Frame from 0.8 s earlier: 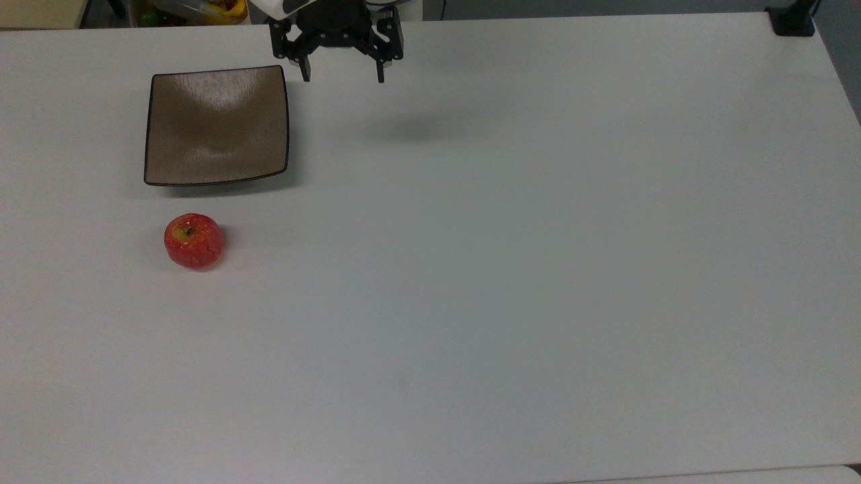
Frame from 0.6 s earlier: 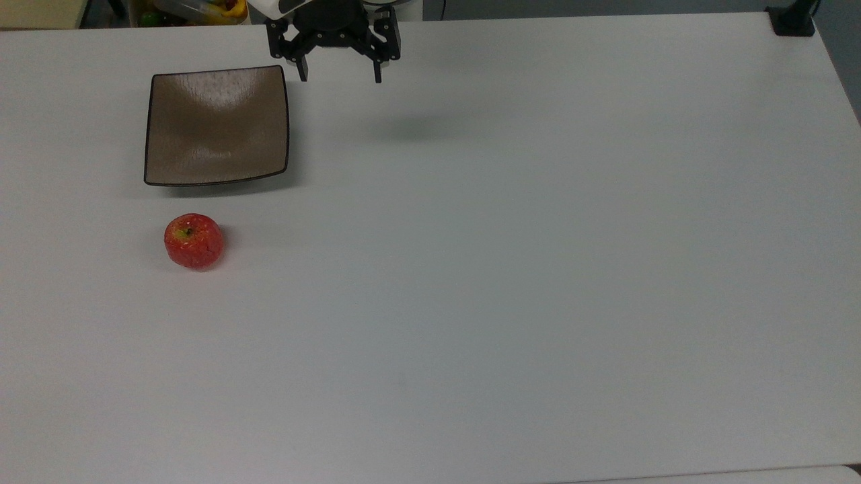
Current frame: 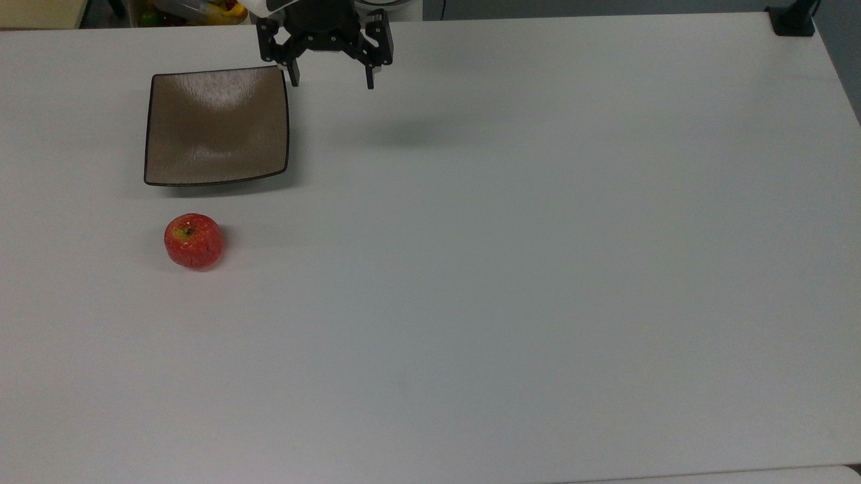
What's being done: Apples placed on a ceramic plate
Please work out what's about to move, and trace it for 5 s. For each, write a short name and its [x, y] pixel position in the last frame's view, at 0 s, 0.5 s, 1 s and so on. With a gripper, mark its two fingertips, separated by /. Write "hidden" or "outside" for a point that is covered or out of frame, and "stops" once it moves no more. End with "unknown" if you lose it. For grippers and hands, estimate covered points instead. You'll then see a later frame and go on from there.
red apple: [194, 241] [194, 241] [194, 241] [194, 241] [194, 241] [194, 241] [191, 241] [184, 241] [156, 222] [175, 146] [220, 126]
gripper: [299, 82]/[367, 84] [234, 124]/[302, 133] [158, 159]/[223, 176] [142, 193]/[203, 211] [144, 199]/[205, 217] [147, 211]/[206, 229] [157, 222]/[214, 241] [166, 230]/[205, 243] [135, 211]/[177, 226] [150, 133]/[195, 144] [197, 118]/[238, 124]

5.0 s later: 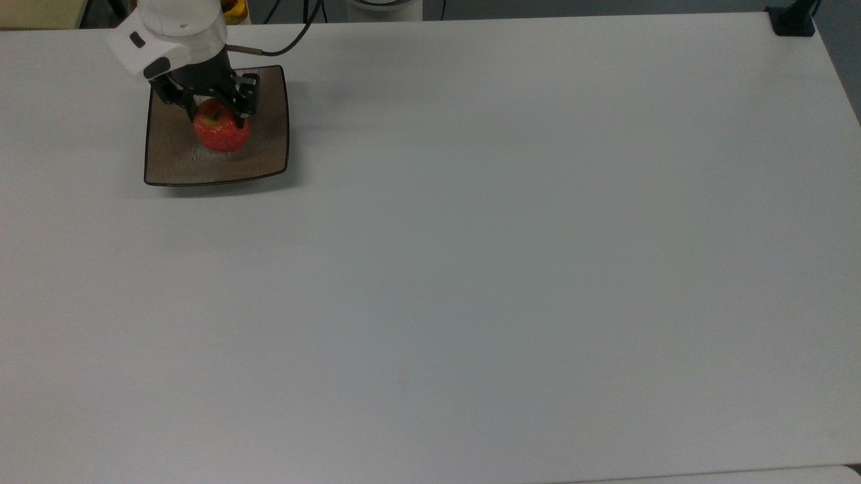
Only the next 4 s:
gripper: [199, 119]/[239, 124] [196, 115]/[253, 121] [184, 112]/[245, 121] [202, 95]/[267, 109] [312, 74]/[380, 80] [340, 77]/[407, 81] [339, 80]/[407, 81] stops

